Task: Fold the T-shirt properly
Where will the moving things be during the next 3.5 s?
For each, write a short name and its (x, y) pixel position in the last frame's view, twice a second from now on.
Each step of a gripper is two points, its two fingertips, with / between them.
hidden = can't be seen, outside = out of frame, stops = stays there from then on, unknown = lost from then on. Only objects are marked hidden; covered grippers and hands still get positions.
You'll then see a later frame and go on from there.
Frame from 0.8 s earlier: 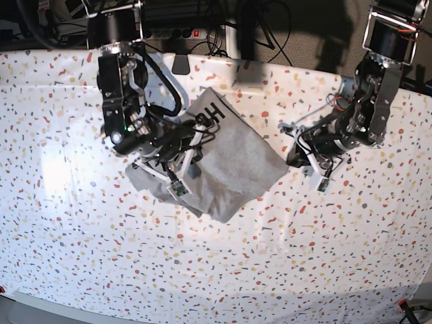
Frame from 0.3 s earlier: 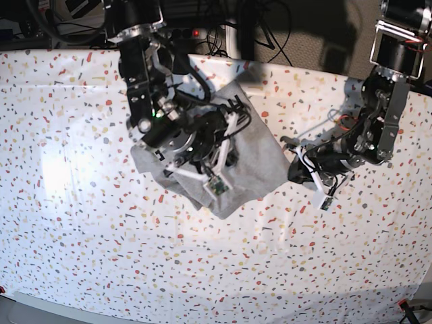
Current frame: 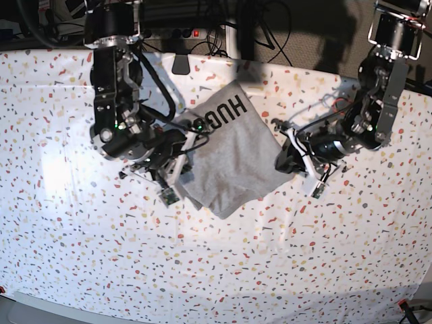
grey T-shirt with black lettering: (223, 153) (228, 153) (234, 153) (238, 153) stops
robot's left gripper: (279, 166)/(279, 166) (255, 129)/(255, 129) (277, 129)/(277, 129) (327, 118)/(327, 118) (358, 55)/(357, 55) (352, 1)/(352, 1) outside outside
robot's right gripper: (201, 175)/(201, 176) (189, 130)/(188, 131) (213, 120)/(213, 121) (172, 107)/(171, 108) (168, 21)/(167, 22) outside outside outside

